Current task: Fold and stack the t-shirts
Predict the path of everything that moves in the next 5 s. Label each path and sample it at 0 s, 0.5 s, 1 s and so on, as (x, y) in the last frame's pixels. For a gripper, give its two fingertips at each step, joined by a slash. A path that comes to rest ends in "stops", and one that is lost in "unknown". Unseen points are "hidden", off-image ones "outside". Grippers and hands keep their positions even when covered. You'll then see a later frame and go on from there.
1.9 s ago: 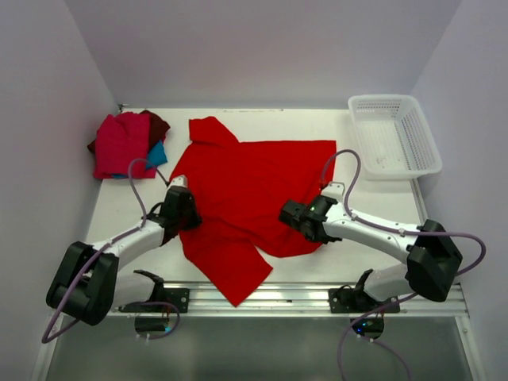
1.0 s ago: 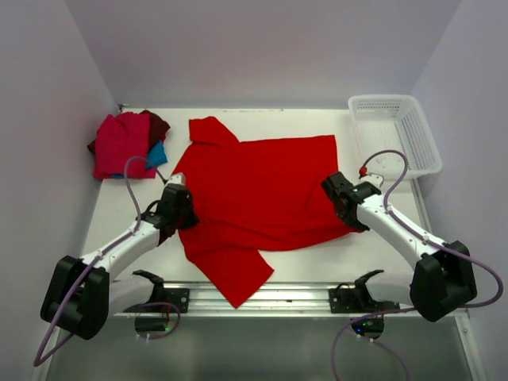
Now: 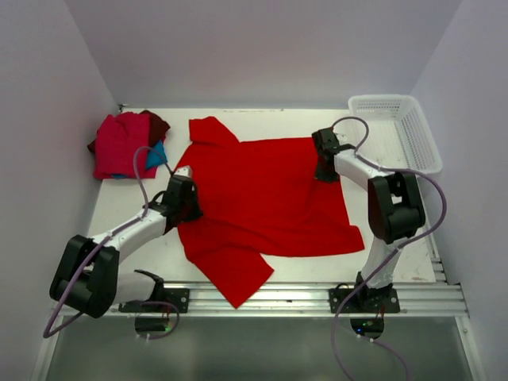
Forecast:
robot's left gripper: (200, 212)/(200, 212) (201, 205)/(201, 205) (205, 203)/(205, 203) (205, 174)/(205, 174) (192, 144)/(204, 140) (180, 133)/(198, 126) (187, 125)/(199, 118) (204, 122)/(204, 122) (201, 112)/(201, 112) (195, 104)/(195, 104) (197, 119)/(197, 119)
robot's right gripper: (326, 181)/(326, 181) (321, 168)/(321, 168) (327, 152)/(327, 152) (326, 123)/(326, 123) (309, 151)/(323, 152) (317, 176)/(331, 175) (323, 184)/(336, 184) (325, 187)/(337, 187) (324, 192)/(336, 191) (304, 158)/(326, 159) (304, 123)/(323, 126)

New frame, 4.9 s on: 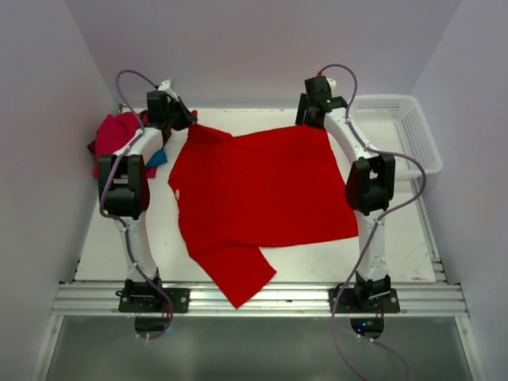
red t-shirt: (256, 194) (256, 194) (256, 194) (256, 194) (256, 194) (256, 194) (259, 193) (261, 196) (261, 201) (261, 205) (261, 207)
robot's left gripper: (196, 119)/(196, 119) (199, 122)/(199, 122) (200, 123)/(200, 123) (199, 123)/(199, 123) (200, 126)/(200, 126) (200, 127)/(200, 127) (198, 124)/(198, 124) (194, 131)/(194, 131) (191, 146)/(191, 146) (191, 160)/(191, 160) (191, 169)/(191, 169)
robot's right gripper: (304, 124)/(324, 127) (315, 122)/(334, 125) (318, 126)/(336, 129) (323, 124)/(328, 125) (318, 124)/(321, 125) (321, 128)/(321, 128) (339, 103)/(339, 103) (340, 130)/(340, 130) (345, 137)/(345, 137) (347, 149)/(347, 149) (348, 153)/(348, 153)

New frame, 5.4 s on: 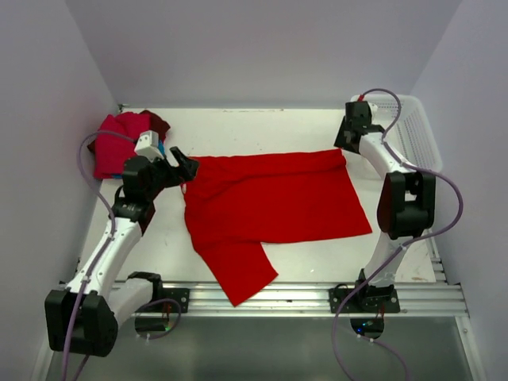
robot's left gripper: (175, 167)/(198, 163) (198, 165)/(198, 165) (204, 176)/(204, 176) (200, 180)/(200, 180) (190, 166)/(190, 166) (207, 176)/(207, 176) (207, 175)/(207, 175) (207, 181)/(207, 181) (207, 180)/(207, 180) (206, 168)/(206, 168) (202, 169)/(206, 168)
robot's right gripper: (342, 146)/(356, 149) (332, 140)/(332, 140) (325, 156)/(325, 156) (323, 164)/(323, 164) (322, 166)/(322, 166) (321, 158)/(321, 158) (326, 170)/(327, 170) (329, 181)/(330, 181) (334, 186)/(335, 186) (338, 198)/(338, 198) (336, 193)/(341, 195)

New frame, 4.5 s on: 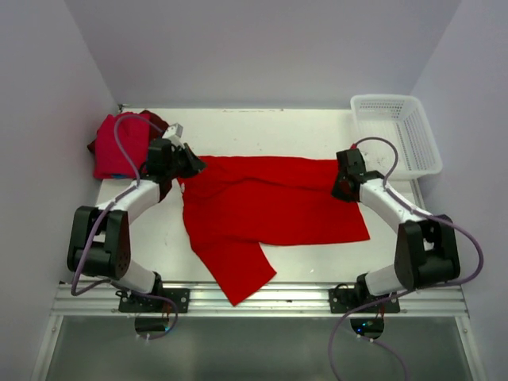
robot's left gripper: (206, 164)/(206, 164) (202, 170)/(206, 169) (202, 176)/(206, 175) (201, 175)/(205, 173) (208, 174)/(208, 174) stops

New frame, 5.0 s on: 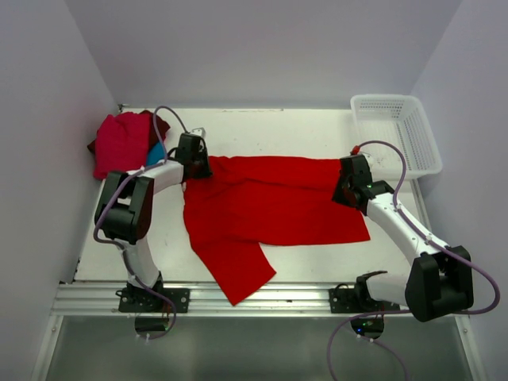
robot's left gripper: (210, 173)/(211, 173) (209, 173)/(212, 173) (208, 171)/(214, 170) (212, 172)/(212, 172) (215, 164)/(215, 164) (220, 175)/(220, 175) (226, 206)/(229, 206) (216, 193)/(234, 192) (200, 180)/(219, 177) (200, 186)/(210, 184) (207, 191)/(207, 191)

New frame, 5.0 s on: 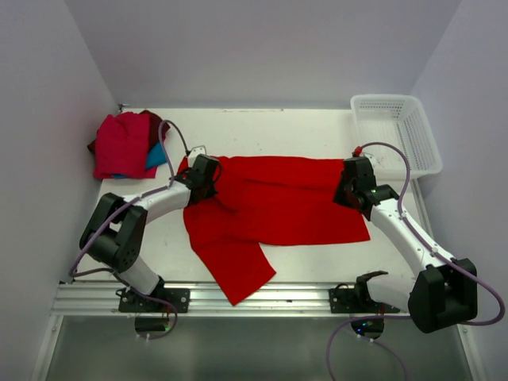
robot's left gripper: (207, 191)/(207, 191) (209, 201)/(209, 201) (191, 206)/(217, 200) (215, 180)/(215, 180) (207, 185)/(207, 185) (205, 182)/(205, 182) (193, 175)/(193, 175) (205, 165)/(215, 163) (212, 243)/(230, 244) (209, 299)/(227, 308) (219, 286)/(236, 297)
robot's right gripper: (336, 197)/(342, 199) (336, 197)/(341, 199) (334, 198)/(342, 201) (335, 188)/(335, 188) (330, 186)/(330, 186) (332, 187)/(332, 187) (333, 182)/(333, 182) (329, 170)/(332, 171) (327, 193)/(346, 196) (329, 197)/(349, 200) (329, 197)/(349, 200)

